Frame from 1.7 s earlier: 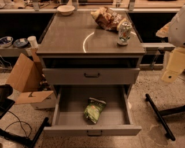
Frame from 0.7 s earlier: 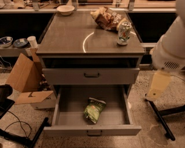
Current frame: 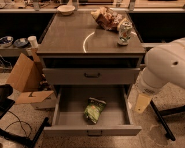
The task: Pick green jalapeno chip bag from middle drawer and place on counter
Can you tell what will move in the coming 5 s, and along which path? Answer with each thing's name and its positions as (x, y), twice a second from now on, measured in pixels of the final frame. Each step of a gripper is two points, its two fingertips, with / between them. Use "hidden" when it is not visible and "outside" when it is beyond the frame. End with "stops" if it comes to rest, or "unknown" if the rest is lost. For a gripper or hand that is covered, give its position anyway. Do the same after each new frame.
robot gripper with yellow fingers: (138, 112)/(136, 106) (134, 114)/(132, 107) (124, 113)/(123, 107) (113, 111)/(112, 105) (102, 114)/(101, 108) (91, 118)/(91, 111) (87, 117)/(88, 110) (87, 114)/(88, 108) (90, 110)/(91, 108) (89, 110)/(90, 107) (87, 114)/(89, 108)

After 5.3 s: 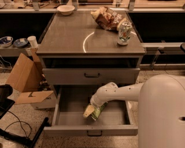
green jalapeno chip bag: (97, 108) (96, 108) (96, 108) (96, 108) (96, 107) (95, 106) (96, 106) (100, 107) (104, 106) (103, 83) (97, 57)
robot gripper with yellow fingers: (84, 117)/(88, 109) (85, 117)/(88, 109) (86, 117)/(88, 109) (87, 115)/(89, 109) (89, 113)/(91, 109) (91, 111)/(92, 108) (92, 109)/(93, 107) (98, 110)/(99, 107) (103, 108)/(103, 106) (102, 84)/(102, 82) (94, 56)/(95, 53)

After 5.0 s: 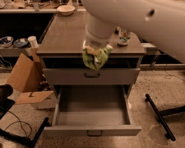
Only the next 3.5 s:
green jalapeno chip bag: (97, 57) (83, 35) (68, 24) (66, 25) (65, 26) (66, 37) (66, 42) (66, 42)
robot gripper with yellow fingers: (94, 56)/(95, 53) (82, 34)/(82, 32) (70, 23)/(69, 20) (69, 24)/(68, 22) (68, 25)/(66, 23) (66, 31)/(64, 22) (66, 38)/(67, 27) (71, 26)/(72, 18)

